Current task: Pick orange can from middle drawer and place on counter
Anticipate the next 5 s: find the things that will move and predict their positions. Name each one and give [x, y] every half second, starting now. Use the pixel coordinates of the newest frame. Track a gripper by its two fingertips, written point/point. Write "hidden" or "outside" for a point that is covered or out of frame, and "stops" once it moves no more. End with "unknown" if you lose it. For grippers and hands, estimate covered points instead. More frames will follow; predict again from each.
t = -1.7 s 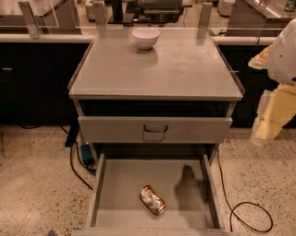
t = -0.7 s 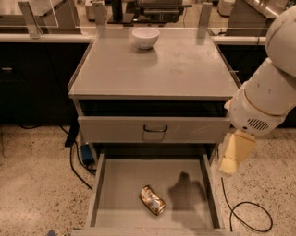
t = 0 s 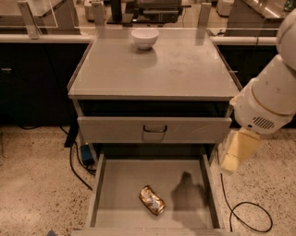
robot gripper: [225, 171]/[232, 102] [196, 174]/[215, 113] [186, 172]/[210, 115] [184, 174]/[210, 117] [175, 194]/[200, 140] [161, 217]/[186, 165] [155, 225]/[180, 175] [153, 221]/[176, 179] [150, 218]/[171, 181] [144, 225]/[166, 184] [138, 231]/[164, 185]

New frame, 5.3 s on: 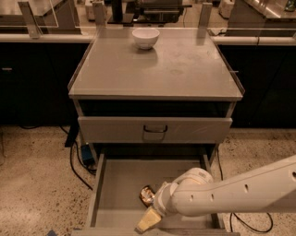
orange can: [152, 200] [152, 200] [152, 200] [152, 200] [152, 200] [152, 200] [152, 201] [151, 202] [151, 202] [150, 203] [146, 207]
robot gripper: [138, 230]/[164, 184] [134, 217]/[160, 178] [125, 217]/[153, 180] [137, 207]/[165, 175] [148, 201]/[176, 173] [138, 214]/[165, 184] [130, 230]/[156, 195] [131, 224]/[154, 193] [132, 217]/[153, 190] [134, 211]/[149, 193] [139, 205]/[146, 197]

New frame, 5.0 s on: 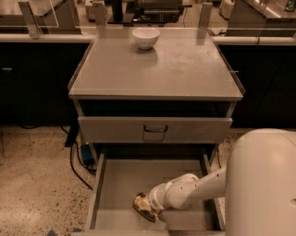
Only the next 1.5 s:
orange can: [146, 207] [146, 207] [145, 206] [139, 202]
robot gripper: [139, 205]/[146, 197] [138, 205]/[146, 197] [138, 205]/[145, 196] [131, 197]/[138, 190]

